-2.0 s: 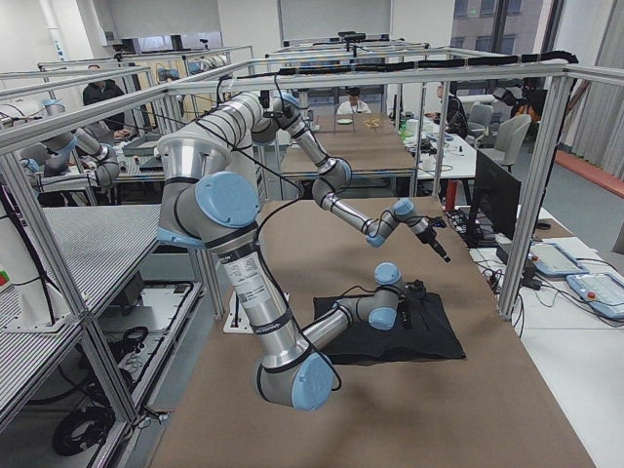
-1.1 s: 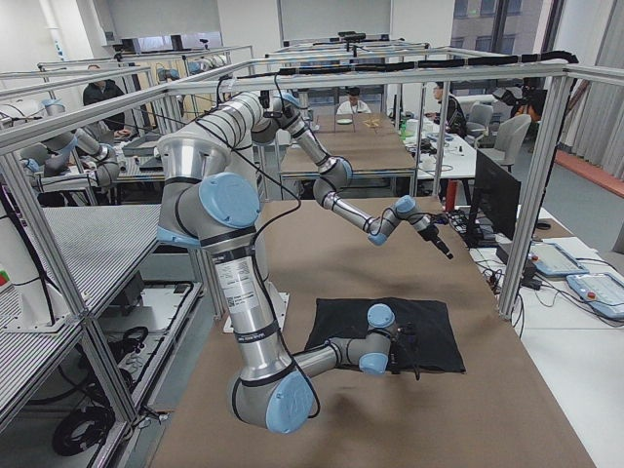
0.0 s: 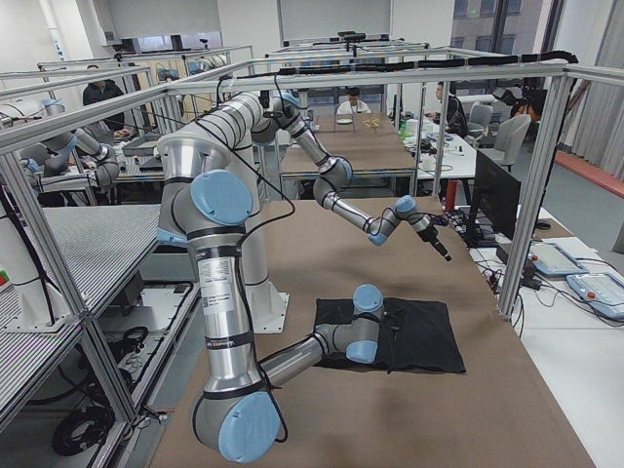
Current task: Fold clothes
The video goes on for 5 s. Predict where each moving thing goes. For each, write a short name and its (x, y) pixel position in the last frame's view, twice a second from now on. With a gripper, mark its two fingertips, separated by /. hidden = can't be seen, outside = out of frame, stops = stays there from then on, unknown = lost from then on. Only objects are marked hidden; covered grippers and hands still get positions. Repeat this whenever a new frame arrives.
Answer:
left gripper: (384, 355)/(382, 348) (356, 359)/(354, 351) (327, 363)/(327, 354) (321, 363)/(321, 357) (319, 362)/(319, 359) (324, 355)/(323, 352) (329, 350)/(328, 347) stops
right gripper: (448, 261)/(451, 259) (447, 262)/(451, 260) (447, 263)/(451, 261) (447, 263)/(450, 261) (447, 263)/(450, 261) (446, 264)/(450, 262) (442, 264)/(447, 264) (425, 264)/(433, 265) (387, 267)/(395, 265) (353, 271)/(362, 267) (344, 281)/(352, 278)

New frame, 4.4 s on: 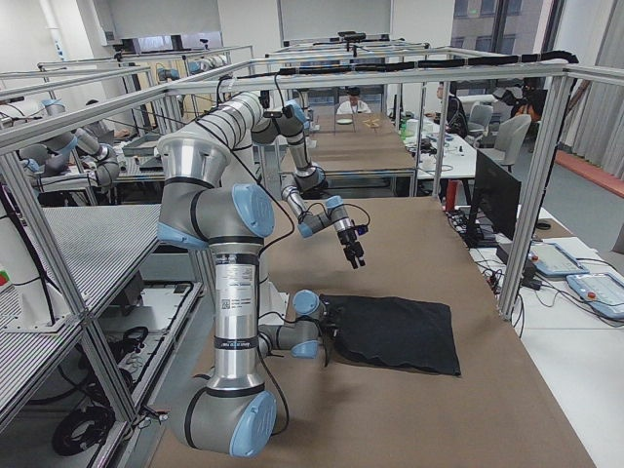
black cloth garment: (391, 332) (391, 332) (391, 332) (390, 332) (384, 329) (379, 327) (374, 325) (370, 324) (373, 324) (384, 326) (386, 326)
left gripper: (333, 348)/(332, 345) (333, 348)/(332, 345) (333, 348)/(332, 345) (332, 348)/(331, 345) (327, 347)/(326, 344) (322, 346)/(321, 343) (321, 344)/(320, 341) (327, 339)/(326, 336) (345, 335)/(344, 332) (375, 334)/(374, 331) (382, 337)/(381, 334)
right gripper: (355, 269)/(364, 265) (346, 279)/(353, 276) (337, 289)/(343, 286) (328, 296)/(334, 294) (322, 288)/(327, 286) (316, 279)/(321, 278) (315, 271)/(319, 271) (324, 266)/(328, 265) (345, 265)/(349, 264) (380, 273)/(384, 271) (386, 278)/(390, 276)

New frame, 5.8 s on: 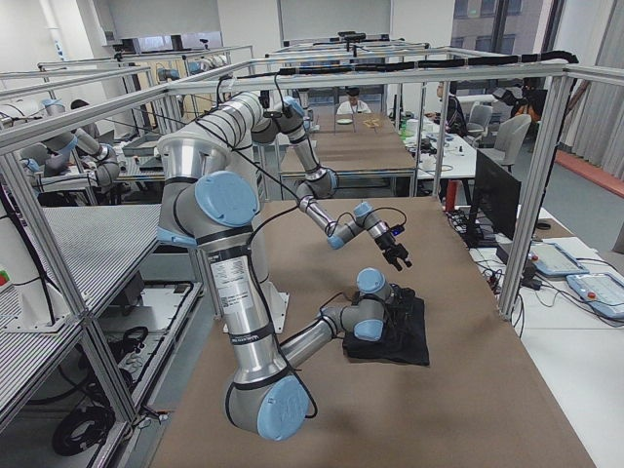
black cloth garment: (386, 327) (386, 327) (386, 327) (386, 327) (405, 338) (426, 352) (431, 355) stops
left gripper: (397, 331)/(393, 322) (381, 320)/(375, 316) (385, 318)/(379, 316) (405, 323)/(401, 322) (435, 337)/(431, 336) (466, 351)/(462, 350) (471, 366)/(466, 366) (467, 380)/(460, 382) (463, 394)/(455, 398) (488, 429)/(474, 432) (517, 466)/(497, 466)
right gripper: (400, 271)/(410, 266) (408, 253)/(418, 249) (412, 244)/(422, 240) (413, 241)/(423, 237) (414, 241)/(424, 238) (415, 242)/(425, 239) (417, 240)/(427, 237) (420, 237)/(429, 235) (422, 234)/(432, 233) (419, 220)/(426, 219) (416, 204)/(420, 204)

